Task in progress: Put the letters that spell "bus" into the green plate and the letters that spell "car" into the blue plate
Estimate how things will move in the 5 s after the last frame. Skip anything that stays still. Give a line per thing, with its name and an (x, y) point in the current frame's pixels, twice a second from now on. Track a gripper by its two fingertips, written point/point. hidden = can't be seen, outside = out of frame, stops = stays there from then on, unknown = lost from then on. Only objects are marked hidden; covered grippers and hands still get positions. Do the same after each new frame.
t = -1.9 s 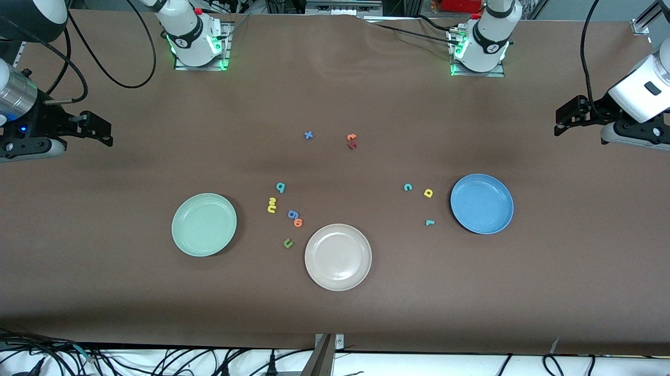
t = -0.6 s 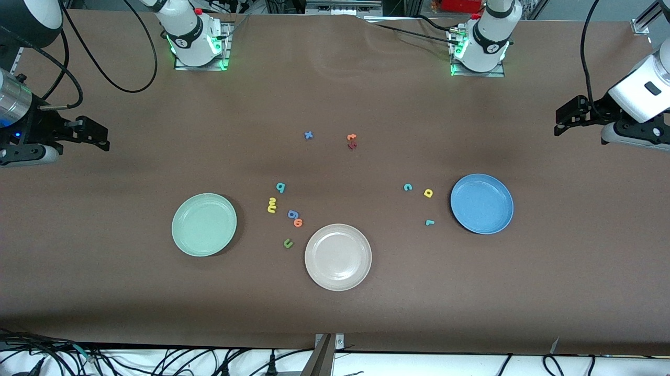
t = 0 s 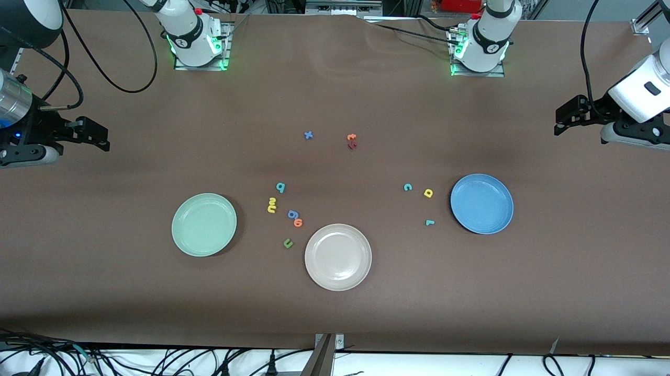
robot's left gripper: (556, 131)/(599, 139) (556, 129)/(598, 137) (555, 129)/(597, 135) (555, 129)/(597, 135) (555, 129)/(597, 135) (555, 129)/(597, 135) (555, 129)/(597, 135) (555, 129)/(597, 135) (550, 130)/(592, 136) (506, 150)/(542, 160) (447, 205)/(476, 216)

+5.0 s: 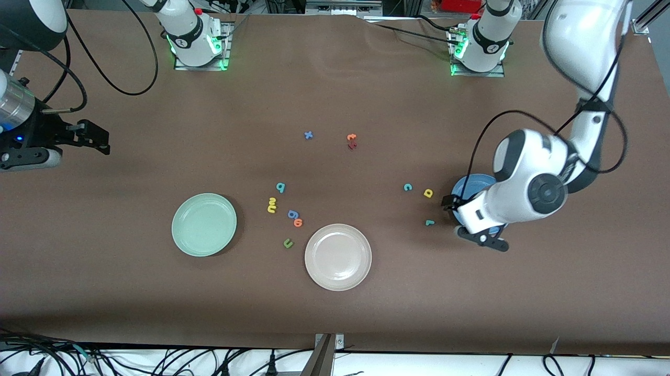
teal letter r: (429, 222) hidden hidden hidden hidden hidden hidden hidden hidden hidden (484, 207)
robot's left gripper: (446, 206)/(474, 217) (427, 215)/(449, 234) (434, 217)/(446, 238) (425, 216)/(432, 230) (427, 215)/(433, 229) (428, 219)/(431, 228) (434, 220)/(436, 225) (473, 211)/(476, 216) (479, 200)/(488, 215) (442, 188)/(462, 209) (420, 184)/(442, 200)
robot's right gripper: (64, 155)/(107, 151) (94, 167)/(134, 162) (166, 177)/(201, 176) (212, 201)/(242, 207) (256, 199)/(282, 206) (255, 204)/(280, 211) (255, 211)/(279, 218) (261, 210)/(284, 218) (264, 210)/(285, 217) (271, 213)/(281, 216) (272, 214)/(280, 217)

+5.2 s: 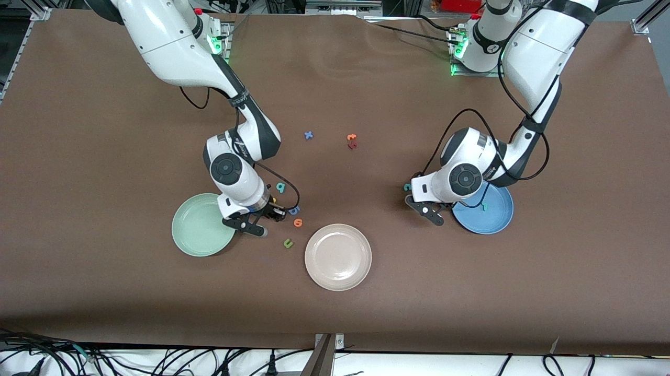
robot's left gripper: (417, 184)/(438, 199) (422, 187)/(435, 198) (426, 190)/(432, 195) (445, 191)/(452, 196) (468, 196)/(477, 203) (446, 186)/(468, 204) (403, 178)/(428, 189) (393, 183)/(419, 188) (399, 185)/(414, 186) (402, 185)/(413, 185) (406, 185)/(414, 185)
robot's right gripper: (269, 216)/(277, 219) (229, 219)/(238, 220) (202, 220)/(212, 219) (193, 222)/(211, 220) (211, 214)/(240, 217) (246, 206)/(272, 213) (250, 206)/(276, 212) (256, 204)/(281, 210) (258, 204)/(281, 209) (264, 203)/(284, 208) (268, 203)/(285, 206)

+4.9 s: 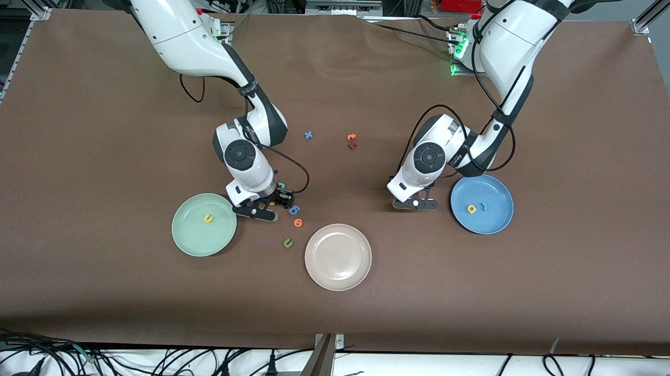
robot's left gripper: (403, 185)/(411, 185) (432, 187)/(440, 187) (472, 189)/(481, 190) (460, 187)/(486, 191) (458, 194)/(487, 200) (472, 191)/(508, 196) (515, 153)/(560, 157) (525, 126)/(567, 128) (541, 139)/(582, 140) (536, 136)/(578, 138) (537, 135)/(578, 137)
robot's right gripper: (267, 202)/(286, 206) (273, 205)/(279, 206) (267, 208)/(273, 209) (222, 212)/(228, 212) (207, 214)/(213, 213) (208, 215)/(219, 214) (226, 208)/(253, 211) (258, 197)/(283, 202) (267, 188)/(290, 199) (272, 184)/(293, 194) (280, 188)/(289, 192)

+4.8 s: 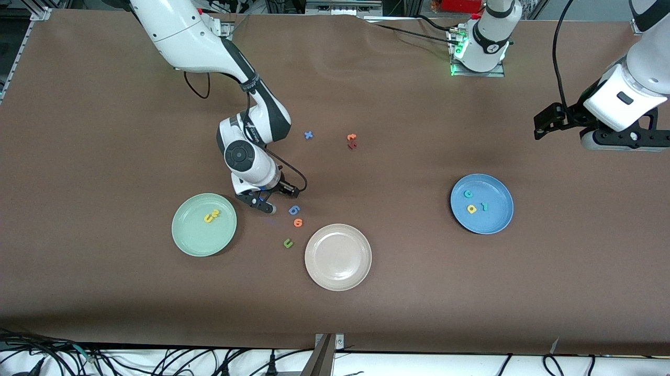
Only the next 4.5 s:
robot's right gripper: (276, 186)/(292, 193) (280, 188)/(289, 192) (256, 196)/(265, 199) (195, 208)/(205, 208) (188, 209)/(203, 210) (177, 211)/(205, 212) (148, 205)/(180, 205) (60, 175)/(100, 174) (22, 149)/(69, 148) (33, 149)/(78, 147)

